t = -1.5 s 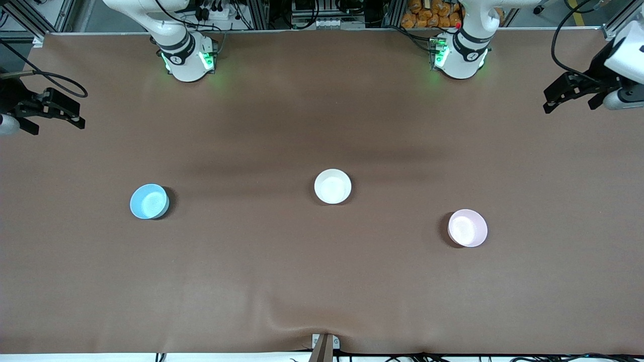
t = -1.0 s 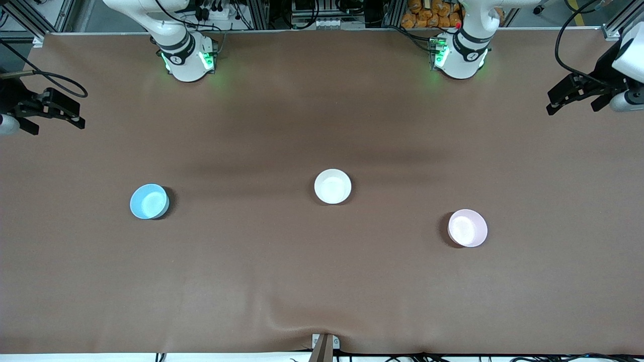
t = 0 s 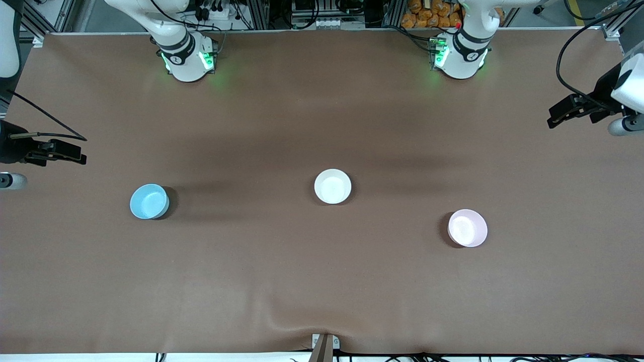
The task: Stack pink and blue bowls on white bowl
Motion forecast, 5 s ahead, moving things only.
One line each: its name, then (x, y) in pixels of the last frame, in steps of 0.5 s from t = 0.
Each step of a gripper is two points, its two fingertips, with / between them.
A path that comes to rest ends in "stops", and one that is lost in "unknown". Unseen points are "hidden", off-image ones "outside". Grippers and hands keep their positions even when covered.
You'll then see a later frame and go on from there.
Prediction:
pink bowl: (467, 228) (467, 228) (467, 228) (467, 228) (467, 228) (467, 228) (467, 228) (466, 228) (462, 231) (420, 220) (352, 202)
robot's left gripper: (551, 125)/(590, 120) (548, 129)/(587, 124) (538, 156)/(574, 151) (523, 195)/(556, 190) (494, 220)/(522, 216) (479, 225)/(503, 222) (479, 225)/(486, 224) (481, 226)/(482, 226) (481, 229)/(482, 229) (439, 220)/(440, 220) (363, 197)/(364, 197)

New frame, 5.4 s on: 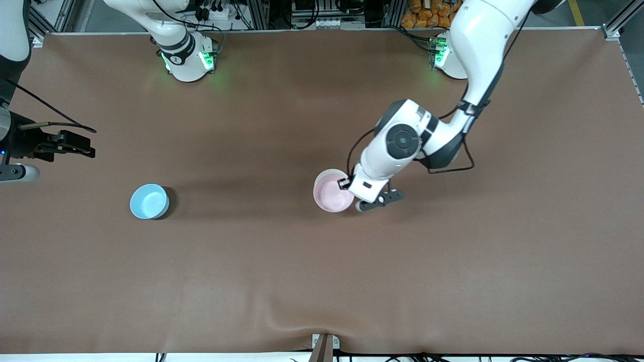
blue bowl: (149, 201) (149, 201) (149, 201) (149, 201) (149, 201) (149, 201) (149, 201) (150, 201) (158, 199) (197, 196) (261, 182)
robot's left gripper: (350, 186)/(350, 186) (348, 176)/(348, 175) (348, 179)/(357, 176) (402, 186)/(431, 172) (498, 176)/(533, 165) (542, 150)/(581, 142) (540, 144)/(580, 136) (544, 154)/(583, 146) (528, 150)/(569, 145) stops
robot's right gripper: (55, 157)/(92, 154) (53, 157)/(90, 154) (51, 158)/(88, 155) (72, 180)/(105, 179) (98, 193)/(126, 192) (121, 200)/(137, 200) (129, 202)/(137, 201) (134, 202)/(134, 202) (141, 199)/(141, 199) (182, 192)/(183, 192) (245, 173)/(246, 173)

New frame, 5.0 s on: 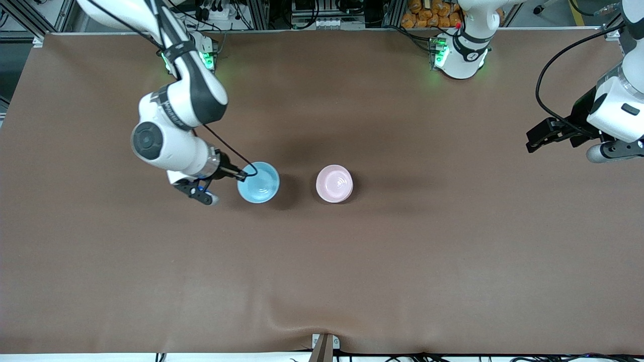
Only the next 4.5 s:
blue bowl: (259, 182) (296, 184) (325, 185) (334, 181) stops
robot's right gripper: (243, 174)/(243, 174) (294, 170)/(295, 170) (310, 174)/(311, 174) (323, 167)/(324, 167) (323, 169)/(324, 170) (312, 169)/(323, 181) (284, 178)/(304, 198) (204, 196)/(227, 216) (105, 184)/(138, 192) (46, 129)/(86, 135)

